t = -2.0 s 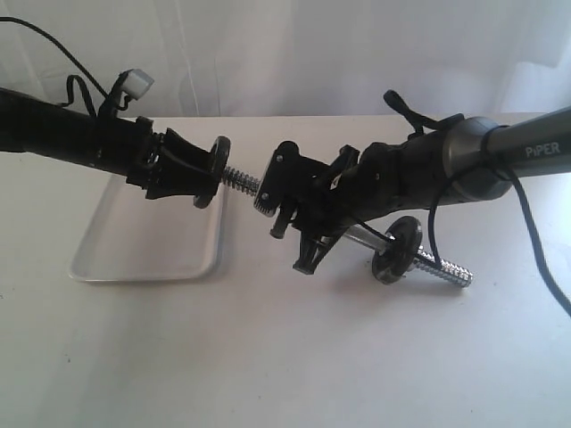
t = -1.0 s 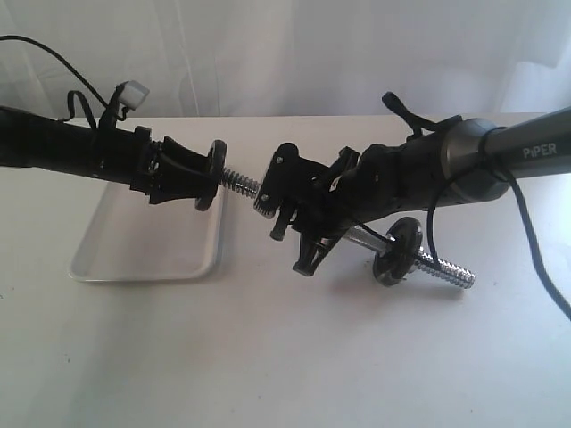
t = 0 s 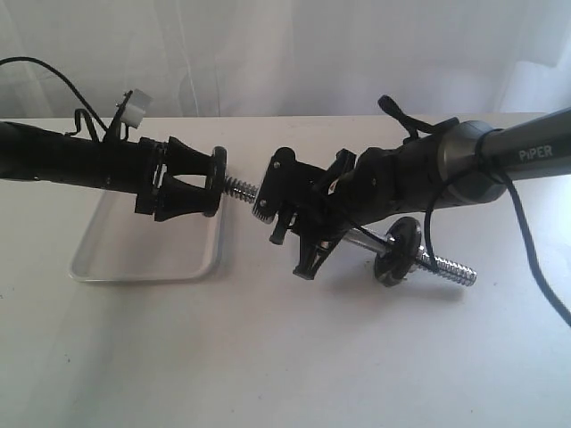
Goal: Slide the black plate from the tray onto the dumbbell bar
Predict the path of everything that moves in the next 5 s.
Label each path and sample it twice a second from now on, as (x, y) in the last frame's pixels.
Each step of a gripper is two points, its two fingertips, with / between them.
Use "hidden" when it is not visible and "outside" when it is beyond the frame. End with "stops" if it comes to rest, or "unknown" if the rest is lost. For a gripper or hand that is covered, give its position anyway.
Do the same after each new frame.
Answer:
black weight plate: (215, 182) (211, 198) (235, 219) (251, 219) (258, 222) (260, 228) (260, 230) (260, 231) (246, 251) (228, 276) (207, 291)
chrome dumbbell bar: (344, 230) (343, 235) (340, 238) (338, 237) (337, 237) (338, 240) (338, 241) (338, 241) (327, 257) (314, 275) (291, 287)
robot's left gripper: (223, 176)/(227, 202) (221, 188)/(221, 222) (245, 207)/(240, 246) (260, 206)/(256, 245) (264, 201)/(262, 239) (254, 219)/(251, 262) (242, 184)/(246, 229) (167, 155)/(169, 156) (88, 168)/(91, 169) (77, 177)/(79, 178) (77, 180)/(79, 181)
robot's right gripper: (294, 227)/(301, 209) (291, 234)/(297, 215) (295, 245)/(299, 225) (293, 244)/(297, 224) (291, 242)/(295, 222) (288, 248)/(292, 228) (288, 247)/(292, 228) (288, 249)/(292, 229) (288, 258)/(292, 238) (270, 294)/(272, 272) (242, 308)/(243, 285)

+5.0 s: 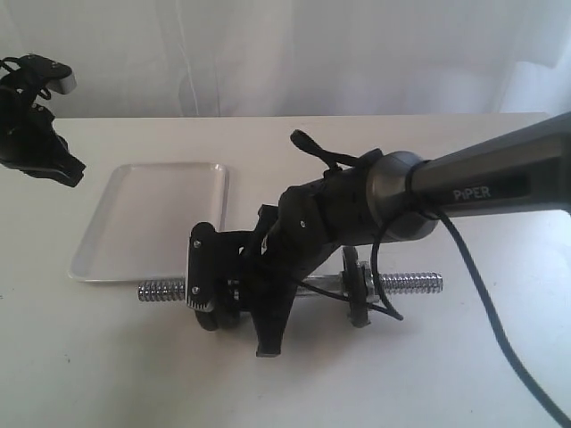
black weight plate: (207, 291) (166, 294) (146, 288) (143, 284) (137, 280) stops
chrome dumbbell bar: (291, 287) (250, 288) (235, 285) (231, 282) (225, 277) stops
robot's left gripper: (77, 180)/(79, 181) (77, 178)/(79, 179) (77, 177)/(79, 178) (77, 177)/(79, 178) (77, 177)/(80, 177) (77, 177)/(80, 177) (79, 178)/(81, 178) (68, 182)/(71, 183) outside/(0, 215) outside outside
robot's right gripper: (242, 308)/(243, 285) (203, 307)/(205, 284) (187, 303)/(190, 280) (183, 299)/(187, 276) (162, 295)/(178, 222) (160, 292)/(176, 217) (271, 163)/(272, 162) (508, 201)/(508, 201) (569, 229)/(569, 229) outside outside

